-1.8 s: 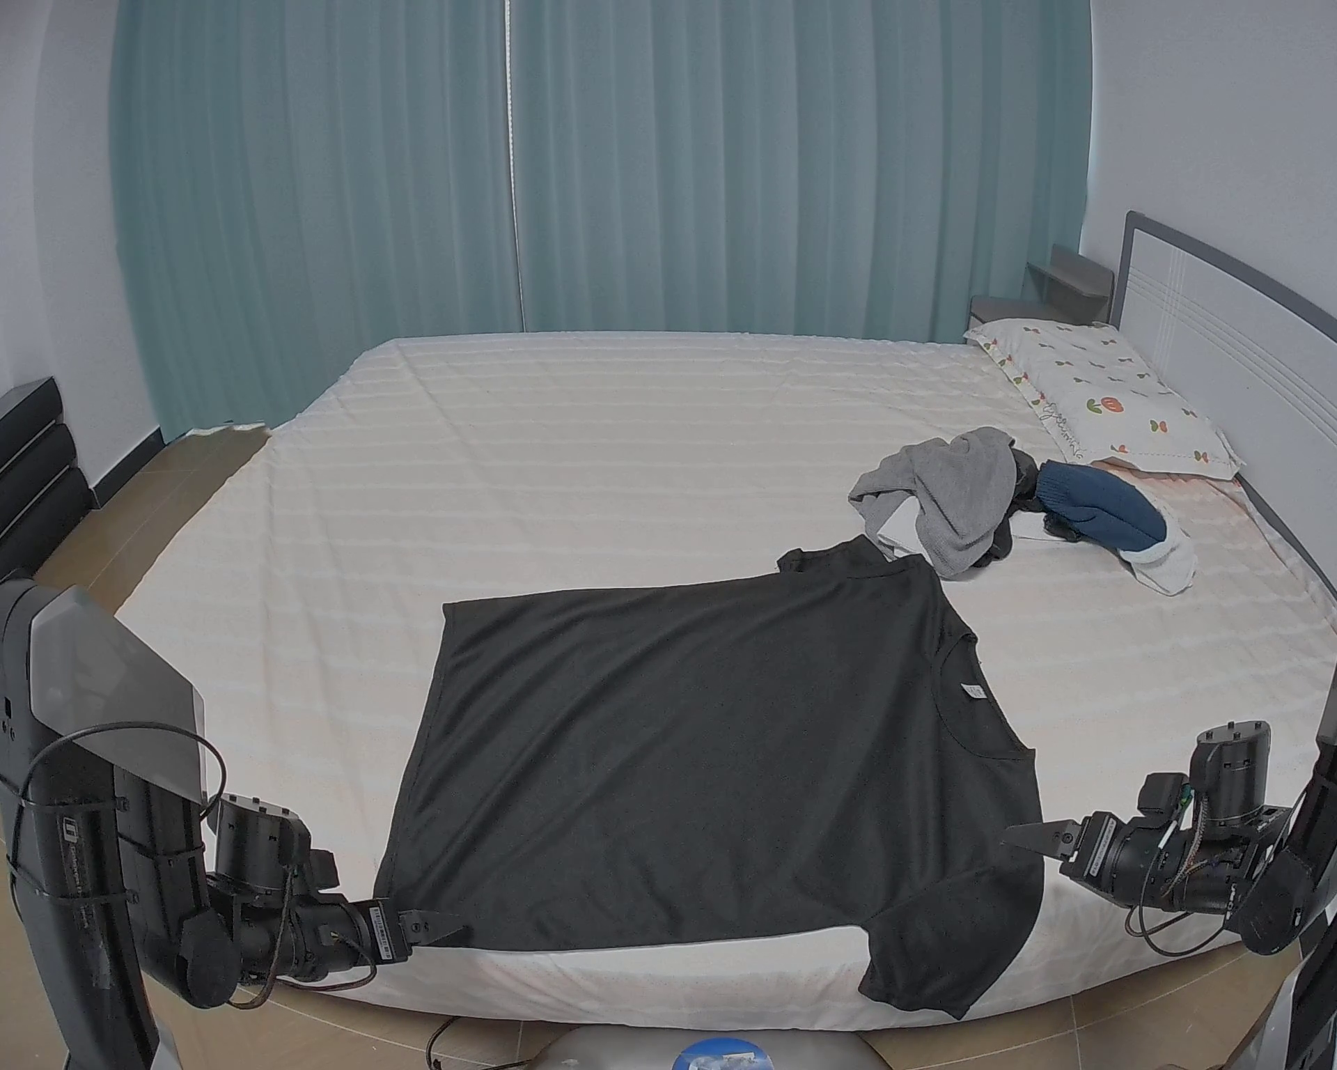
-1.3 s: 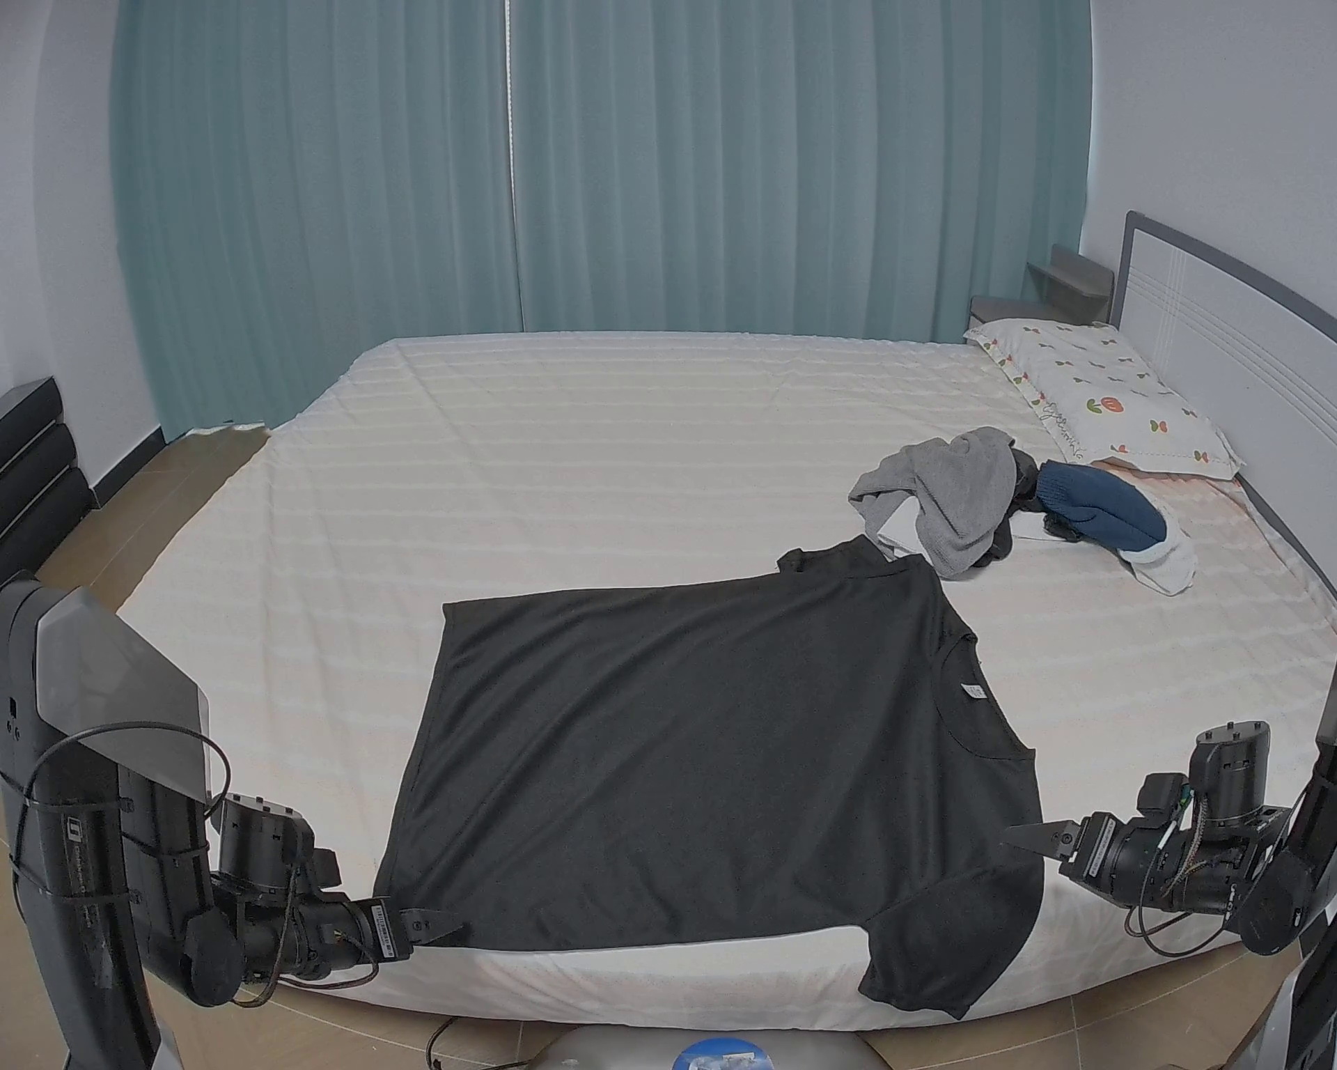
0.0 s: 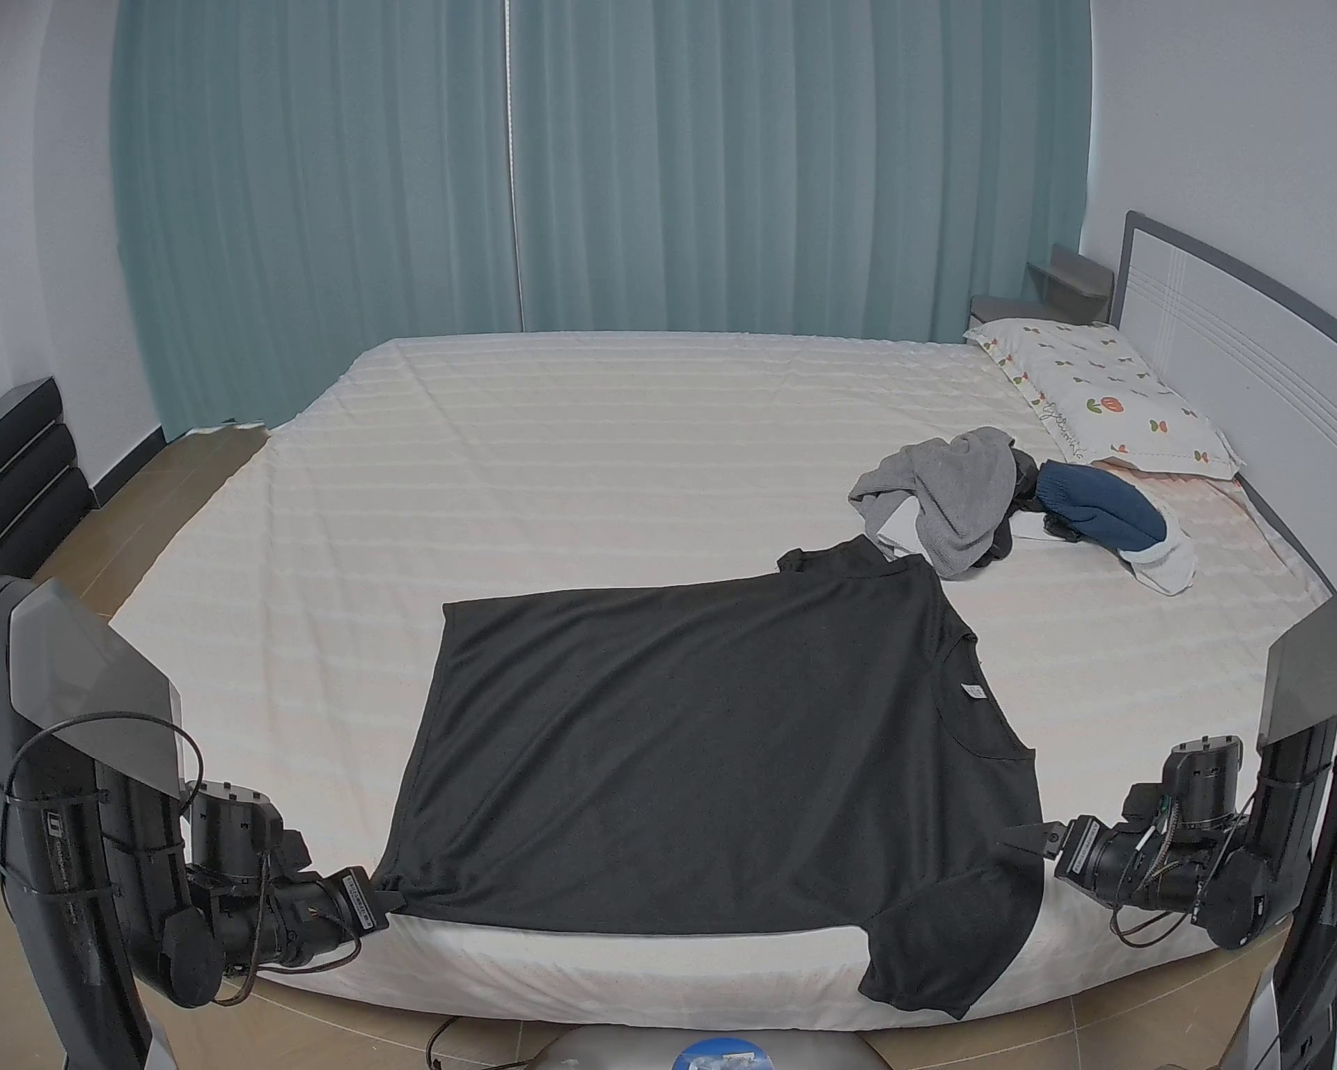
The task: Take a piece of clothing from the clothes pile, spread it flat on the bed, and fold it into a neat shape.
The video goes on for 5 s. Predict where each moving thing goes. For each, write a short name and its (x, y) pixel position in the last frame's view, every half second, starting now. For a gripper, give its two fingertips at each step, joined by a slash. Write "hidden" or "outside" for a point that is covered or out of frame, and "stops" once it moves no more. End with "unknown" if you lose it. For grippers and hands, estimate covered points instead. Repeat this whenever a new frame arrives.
black T-shirt: (735, 765) (732, 758) (730, 752) (730, 751) (730, 752) (731, 752) (733, 753) (735, 754) (735, 766) (734, 777) (734, 794)
robot's left gripper: (394, 900)/(398, 897) (384, 894)/(389, 892) (387, 897)/(392, 895) (388, 899)/(392, 897) (388, 900)/(393, 898) (389, 901)/(393, 898) (388, 901)/(393, 898) (388, 901)/(393, 899) (378, 899)/(383, 897) (384, 921)/(390, 919) (379, 964)/(384, 964)
robot's right gripper: (1004, 823)/(1057, 858) (1023, 784)/(1026, 787) (1002, 751)/(1019, 765) (1018, 777)/(1064, 816) (988, 861)/(1041, 880) (970, 860)/(1023, 882) (1004, 879)/(1008, 881) (1019, 898)/(1022, 899) (1035, 941)/(1038, 942) (1068, 937)/(1071, 937) (1077, 960)/(1081, 959)

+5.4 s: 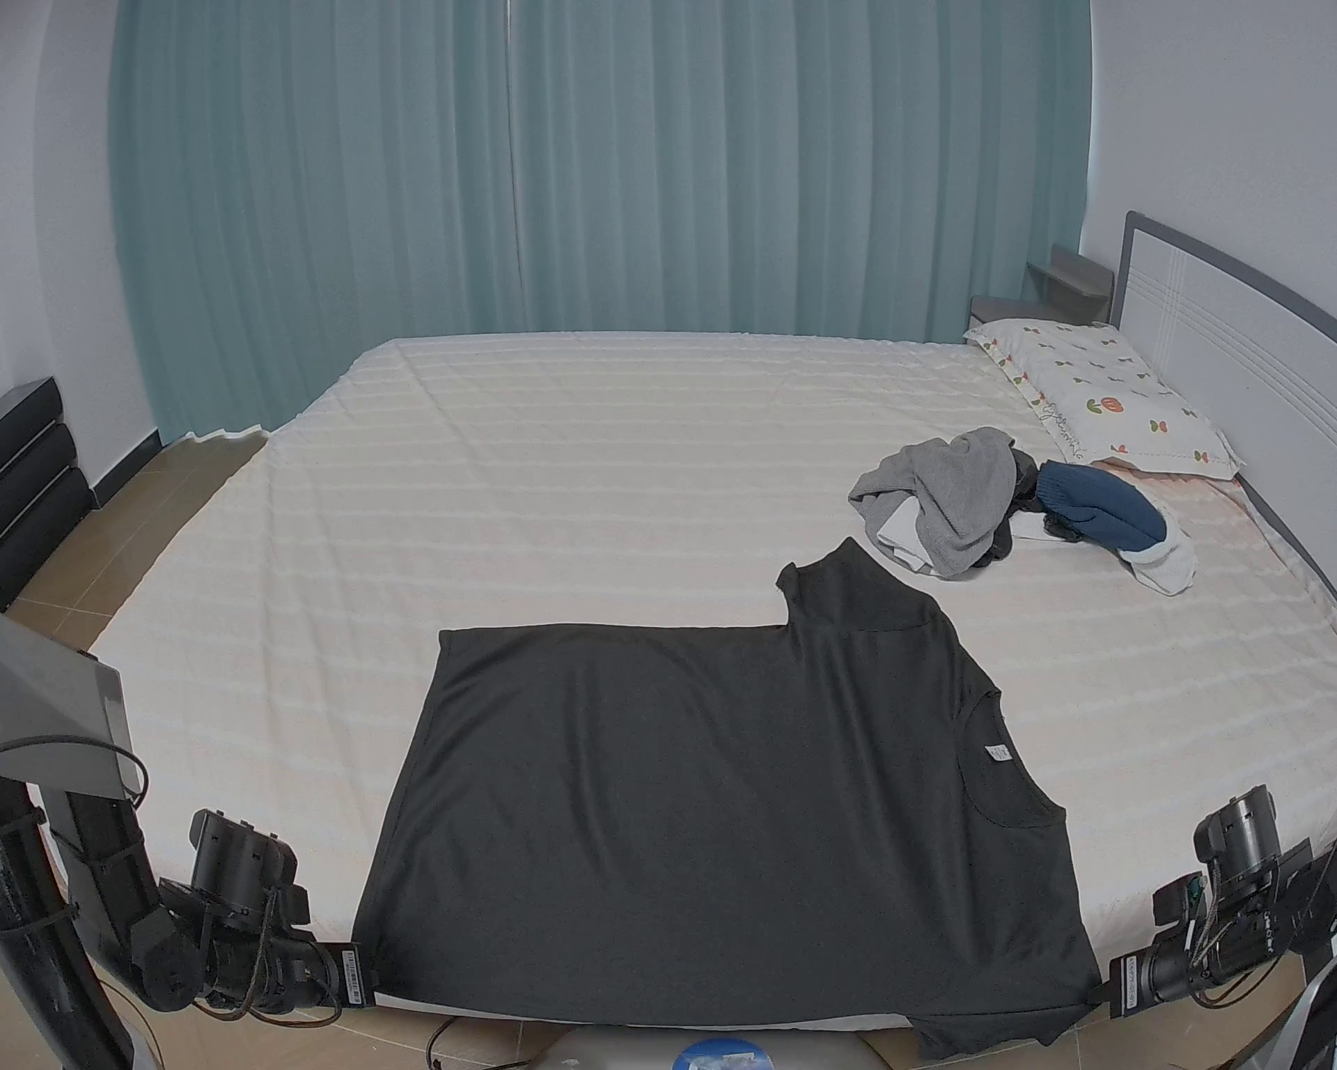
black T-shirt: (737, 828) (731, 851) (731, 828) (727, 787) (727, 785) (732, 791) (726, 785) stops
robot's left gripper: (363, 982)/(369, 982) (348, 1007)/(354, 1009) (349, 939)/(356, 939) (361, 837)/(367, 835) (357, 842)/(363, 839) (348, 871)/(354, 869) (371, 836)/(376, 834) (401, 805)/(406, 802) (401, 805)/(406, 802) (409, 808)/(415, 804) (378, 828)/(445, 776)
robot's right gripper: (1097, 985)/(1101, 984) (1111, 991)/(1115, 990) (1114, 918)/(1118, 918) (1107, 817)/(1112, 817) (1114, 825)/(1118, 825) (1132, 862)/(1136, 862) (1105, 808)/(1109, 808) (1055, 755)/(1059, 755) (1040, 757)/(1044, 758) (1026, 747)/(1036, 750) (997, 729)/(1062, 766)

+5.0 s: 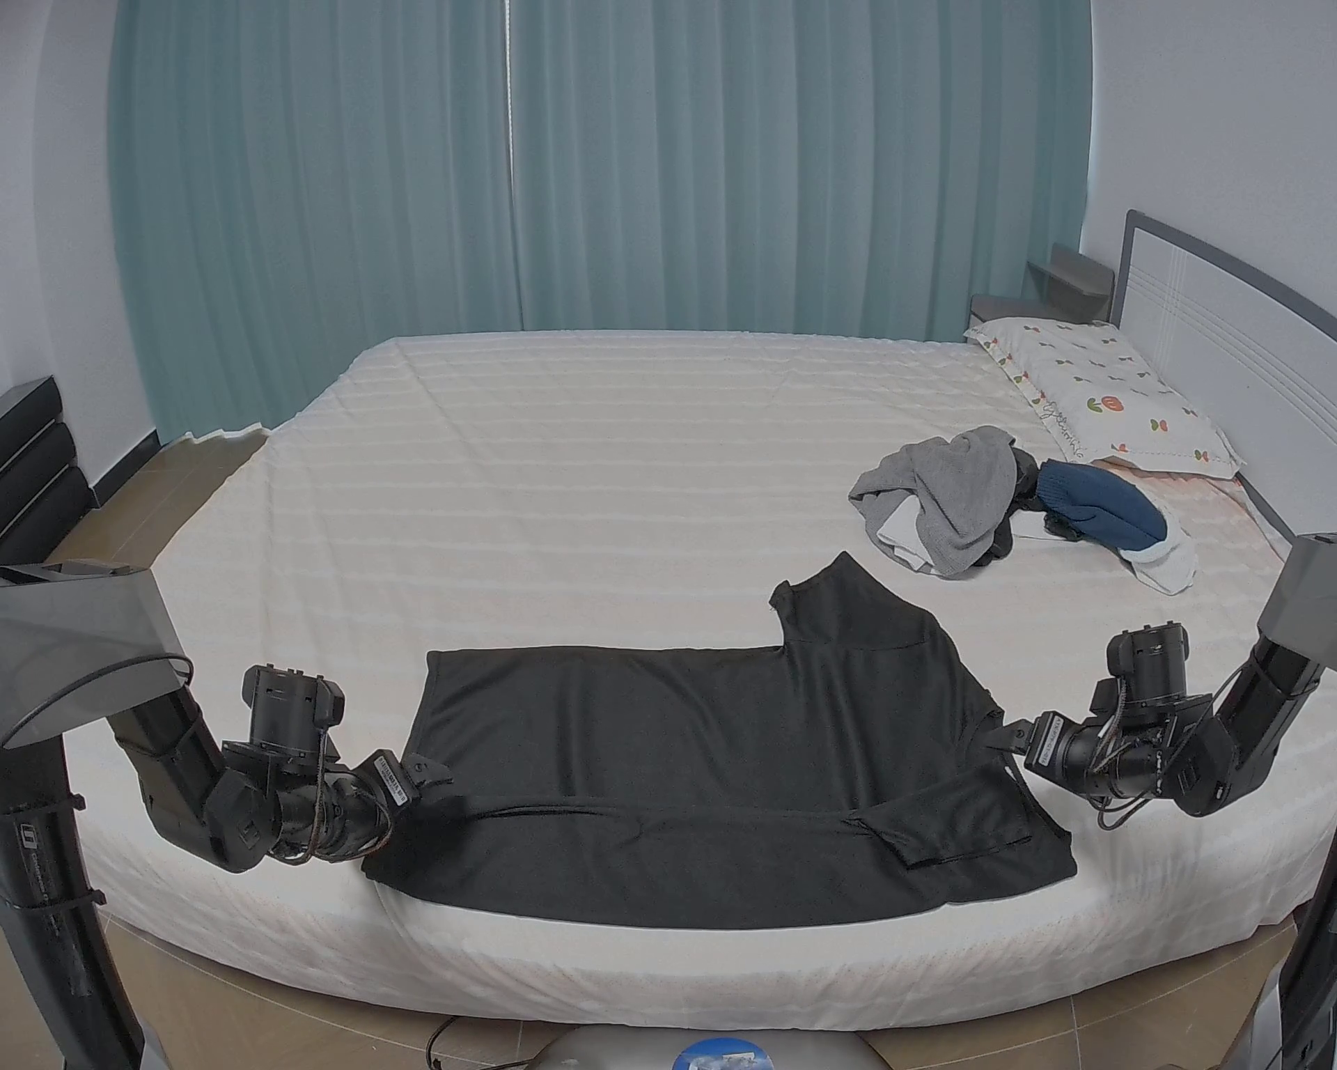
black T-shirt: (721, 779) (719, 780) (714, 782) (697, 787) (694, 768) stops
robot's left gripper: (378, 828)/(445, 776) (375, 824)/(431, 756) (381, 818)/(432, 744) (383, 823)/(435, 751) (385, 821)/(436, 749) (387, 825)/(438, 755) (388, 832)/(440, 763) (389, 834)/(441, 766) stops
robot's right gripper: (997, 729)/(1062, 766) (1013, 727)/(1061, 785) (1009, 745)/(1059, 802) (953, 813)/(1009, 866) (911, 794)/(965, 859) (897, 784)/(948, 849) (897, 772)/(945, 839) (922, 811)/(926, 816) (926, 799)/(942, 821) (919, 775)/(966, 839) (922, 762)/(964, 828)

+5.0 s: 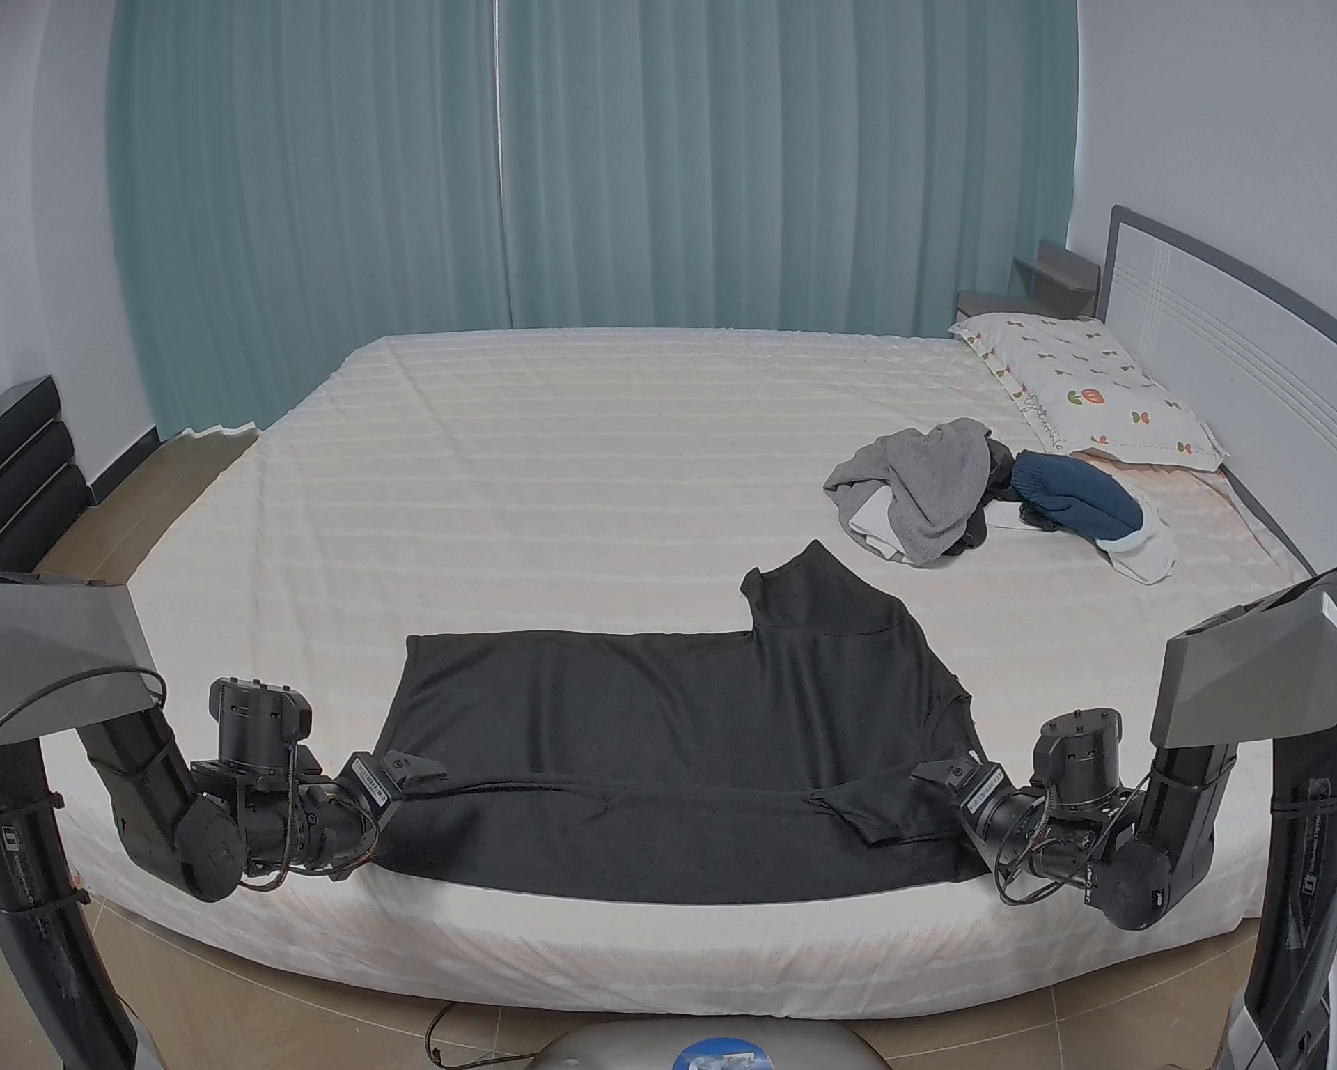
robot's right gripper: (922, 762)/(964, 828) (942, 798)/(945, 802) (946, 797)/(953, 808) (950, 753)/(995, 817) (982, 723)/(1024, 790) (974, 713)/(1014, 781) (958, 733)/(999, 798) (958, 782)/(969, 797) (969, 783)/(971, 786) (982, 779)/(985, 783) (982, 771)/(985, 775)

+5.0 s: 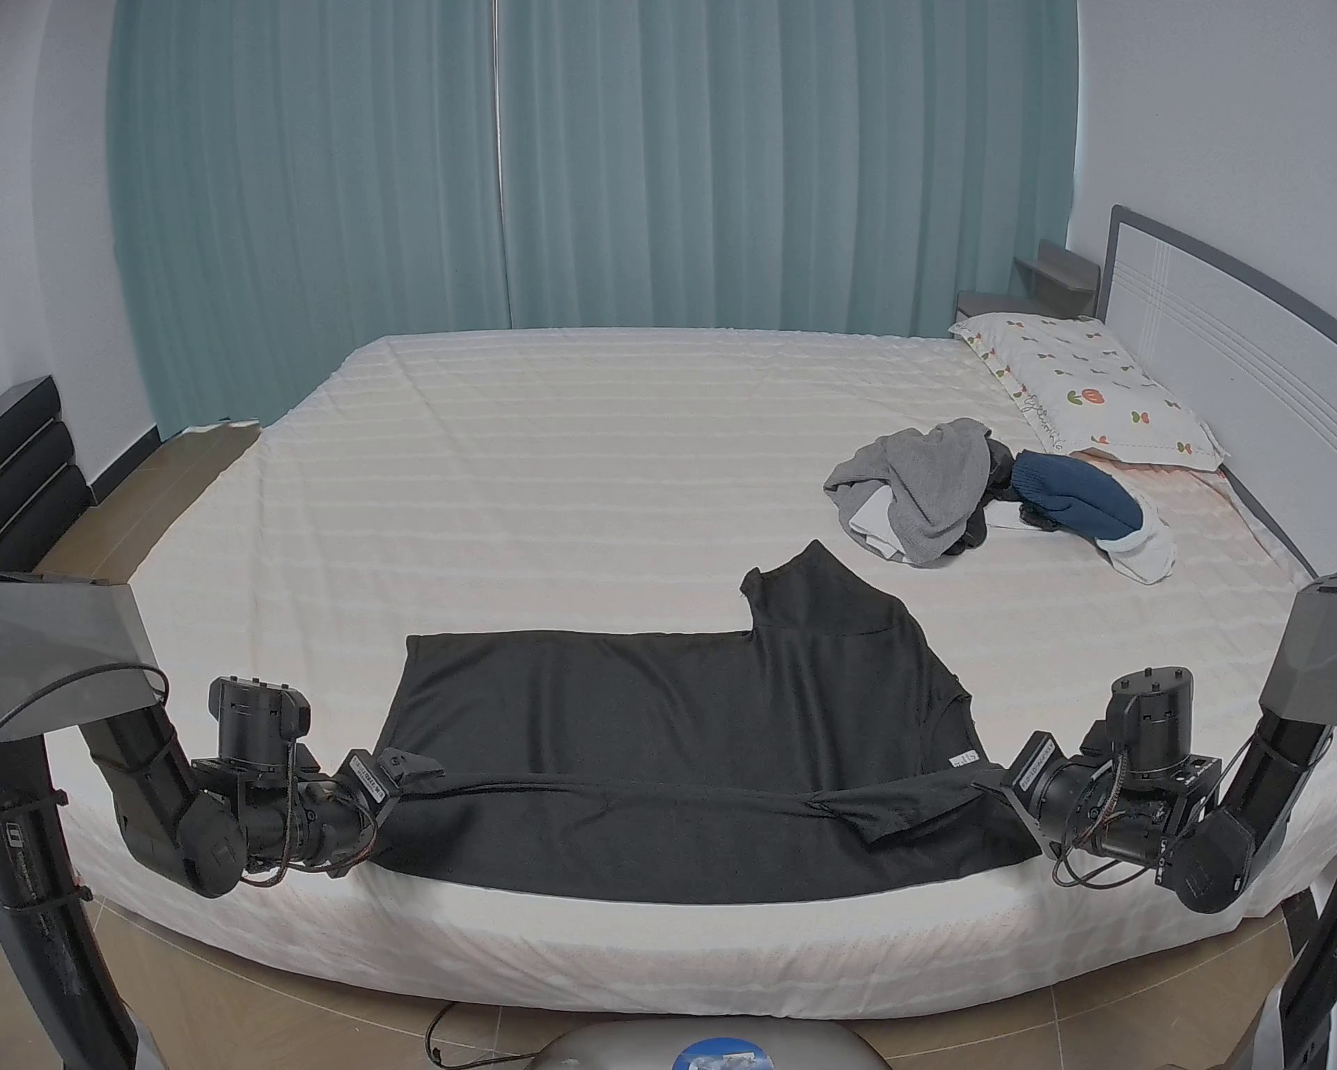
robot's left gripper: (387, 839)/(438, 771) (387, 839)/(437, 770) (387, 839)/(437, 770) (387, 837)/(437, 769) (387, 837)/(438, 769) (387, 837)/(438, 768) (382, 830)/(431, 760) (389, 798)/(436, 727) (412, 808)/(463, 741) (408, 794)/(463, 729) (386, 758)/(431, 687)
robot's right gripper: (982, 771)/(985, 775) (984, 804)/(994, 814) (965, 774)/(1024, 823) (957, 744)/(1010, 798) (970, 785)/(981, 796) (984, 788)/(987, 791) (983, 730)/(1030, 789) (1013, 693)/(1049, 761) stops

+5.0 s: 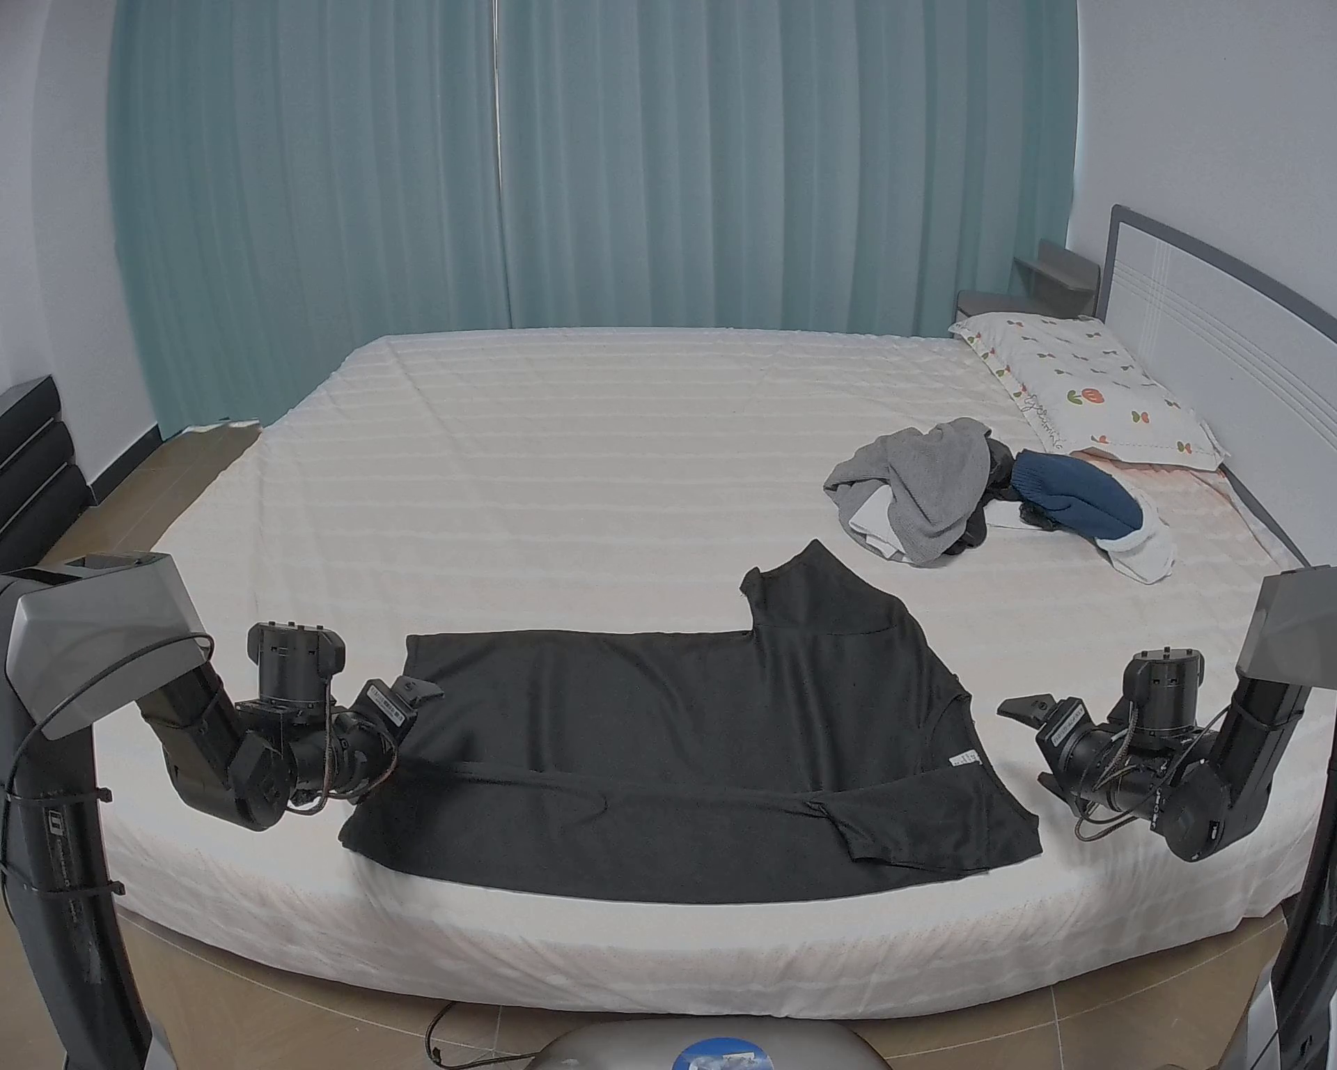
black T-shirt: (694, 759) (694, 759) (692, 758) (701, 758) (720, 779) (722, 818) (717, 821) stops
robot's left gripper: (386, 758)/(431, 687) (363, 755)/(399, 678) (356, 771)/(390, 692) (353, 773)/(386, 693) (356, 773)/(390, 693) (358, 768)/(391, 688) (363, 765)/(394, 683) (362, 750)/(393, 668) (373, 668)/(415, 599) (400, 698)/(454, 654) (420, 693)/(435, 682)
robot's right gripper: (1006, 700)/(1043, 768) (1000, 703)/(1038, 770) (986, 705)/(1026, 772) (985, 705)/(1026, 772) (985, 705)/(1026, 772) (984, 706)/(1025, 773) (984, 706)/(1025, 773) (980, 713)/(1021, 779) (978, 725)/(1021, 790) (971, 738)/(1015, 803) (970, 733)/(1013, 797)

